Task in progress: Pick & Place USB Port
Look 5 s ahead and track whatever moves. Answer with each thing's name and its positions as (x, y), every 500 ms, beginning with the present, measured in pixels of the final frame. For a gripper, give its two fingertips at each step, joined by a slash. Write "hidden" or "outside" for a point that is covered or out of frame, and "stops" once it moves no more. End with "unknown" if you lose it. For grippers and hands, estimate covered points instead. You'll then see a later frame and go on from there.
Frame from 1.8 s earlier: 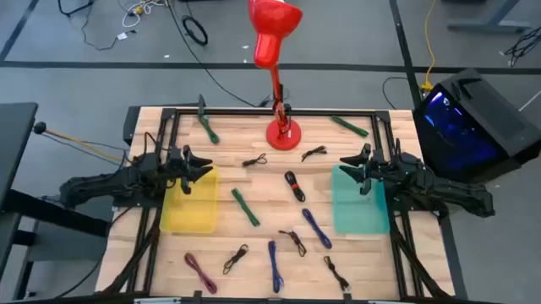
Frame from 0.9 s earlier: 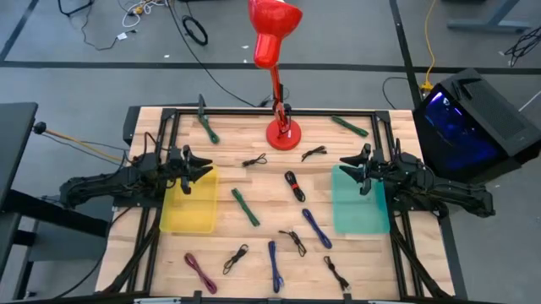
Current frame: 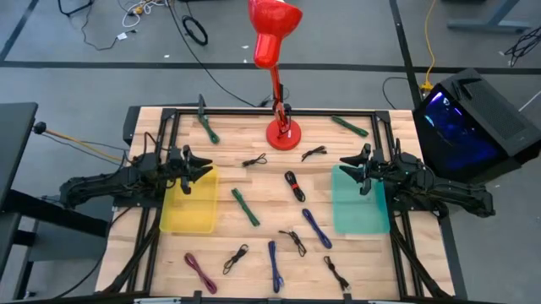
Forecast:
green bundled cable: (209, 129) (209, 129) (209, 129) (209, 129) (209, 129) (209, 129) (209, 129) (210, 129) (211, 130) (230, 123) (254, 129)
robot's left gripper: (213, 162)/(213, 168) (212, 158)/(212, 163) (203, 147)/(204, 153) (207, 119)/(212, 123) (201, 124)/(207, 125) (207, 128)/(213, 128) (207, 132)/(213, 131) (207, 133)/(213, 133) (212, 134)/(213, 134) (225, 125)/(225, 125) (261, 146)/(262, 147)
robot's right gripper: (340, 167)/(340, 160) (340, 166)/(340, 160) (366, 140)/(365, 134) (369, 156)/(366, 147) (341, 154)/(340, 144) (331, 157)/(331, 147) (332, 159)/(331, 149) (333, 164)/(331, 154) (333, 165)/(331, 155) (325, 156)/(326, 147) (314, 159)/(314, 151)

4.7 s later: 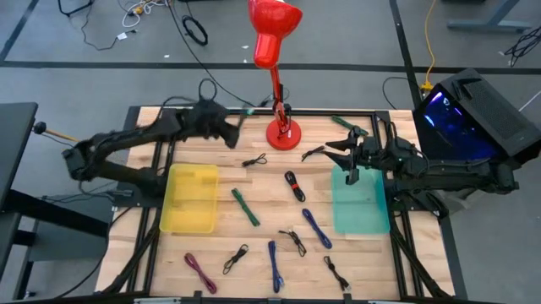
green bundled cable: (243, 119) (262, 135) (281, 152) (299, 163) (315, 166) (347, 182) (358, 188) (349, 202) stops
robot's left gripper: (240, 130)/(240, 131) (272, 156)/(272, 156) (288, 167)/(288, 167) (287, 168)/(288, 170) (273, 163)/(274, 169) (252, 157)/(255, 164) stops
robot's right gripper: (324, 153)/(325, 144) (309, 162)/(309, 154) (293, 166)/(293, 157) (284, 164)/(284, 162) (305, 165)/(306, 164) (344, 183)/(344, 182) (355, 193)/(357, 191) (353, 175)/(361, 169) (349, 144)/(356, 139) (355, 135)/(362, 130) (349, 130)/(355, 125)

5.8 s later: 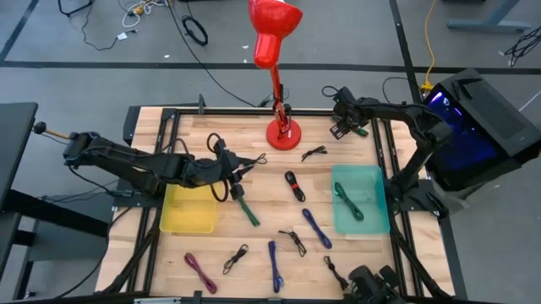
green bundled cable: (350, 127) (350, 127) (348, 128) (345, 134) (343, 155) (348, 180) (354, 192) (358, 197) (362, 203) (364, 205) (365, 206)
robot's right gripper: (344, 127)/(350, 123) (346, 131)/(351, 127) (345, 128)/(345, 128) (340, 130)/(340, 130) (342, 155)/(342, 155) (346, 184)/(346, 184) (353, 195)/(353, 195) (364, 205)/(365, 205) (356, 199)/(368, 193) (328, 185)/(338, 175) (313, 191)/(320, 177)

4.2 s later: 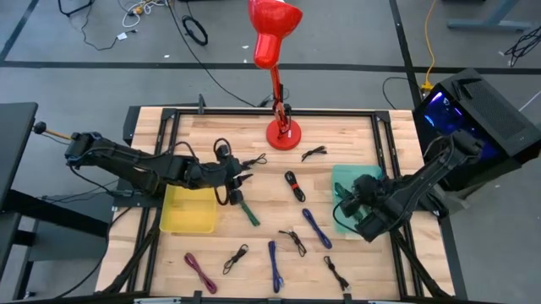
robot's left gripper: (251, 167)/(253, 173) (245, 158)/(247, 163) (248, 152)/(252, 161) (253, 152)/(256, 161) (251, 157)/(253, 162) (249, 155)/(250, 156) (217, 174)/(218, 175) (191, 193)/(192, 193) (188, 192)/(195, 194) (205, 174)/(212, 179) (215, 175)/(221, 181)
robot's right gripper: (343, 188)/(355, 180) (315, 193)/(323, 180) (311, 188)/(319, 176) (308, 189)/(316, 176) (308, 191)/(315, 177) (309, 190)/(315, 177) (310, 189)/(317, 176) (310, 188)/(317, 175) (310, 188)/(317, 175) (309, 166)/(317, 154) (315, 139)/(322, 130)

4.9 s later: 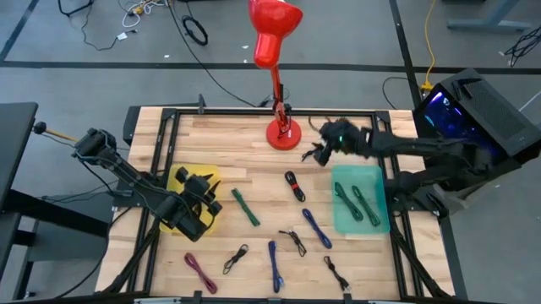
black USB cable: (314, 153) (314, 153) (314, 153) (314, 153) (314, 153) (314, 153) (314, 156) (285, 161) (270, 181) (262, 196) (260, 193)
robot's left gripper: (214, 175)/(220, 182) (216, 174)/(222, 181) (216, 174)/(222, 181) (216, 175)/(222, 181) (216, 176)/(222, 183) (216, 176)/(222, 183) (216, 176)/(222, 183) (220, 172)/(226, 178) (238, 181)/(243, 189) (262, 188)/(264, 198) (268, 190)/(268, 192)
robot's right gripper: (312, 143)/(320, 133) (316, 138)/(320, 127) (314, 156)/(314, 145) (310, 155)/(310, 144) (308, 159)/(308, 148) (309, 162)/(309, 151) (308, 156)/(308, 156) (283, 157)/(283, 156) (263, 188)/(263, 187) (259, 196)/(258, 195) (258, 195)/(258, 194)

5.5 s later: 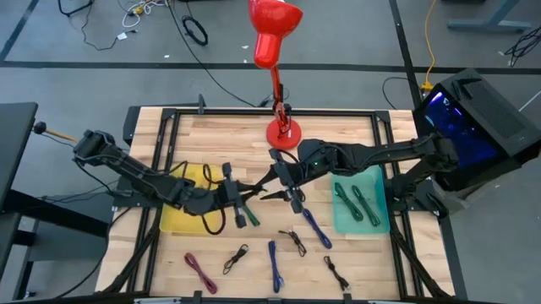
black USB cable: (257, 189) (225, 194) (200, 198) stops
green bundled cable: (246, 207) (246, 207) (246, 207) (246, 207) (246, 207) (246, 207) (246, 207) (246, 207) (246, 207) (251, 204) (256, 184)
robot's left gripper: (262, 186)/(263, 187) (217, 187)/(217, 188) (182, 195)/(183, 195) (187, 203)/(188, 203) (186, 198)/(192, 201) (219, 199)/(221, 208) (234, 196)/(232, 205) (239, 199)/(235, 206) (244, 201)/(240, 208) (243, 203)/(242, 206) (256, 186)/(256, 187)
robot's right gripper: (260, 198)/(256, 185) (267, 186)/(265, 170) (271, 172)/(271, 157) (282, 162)/(284, 147) (283, 162)/(286, 148) (287, 172)/(290, 158) (274, 192)/(273, 178) (270, 205)/(268, 190) (270, 205)/(268, 190) (271, 205)/(268, 190) (271, 191)/(272, 177)

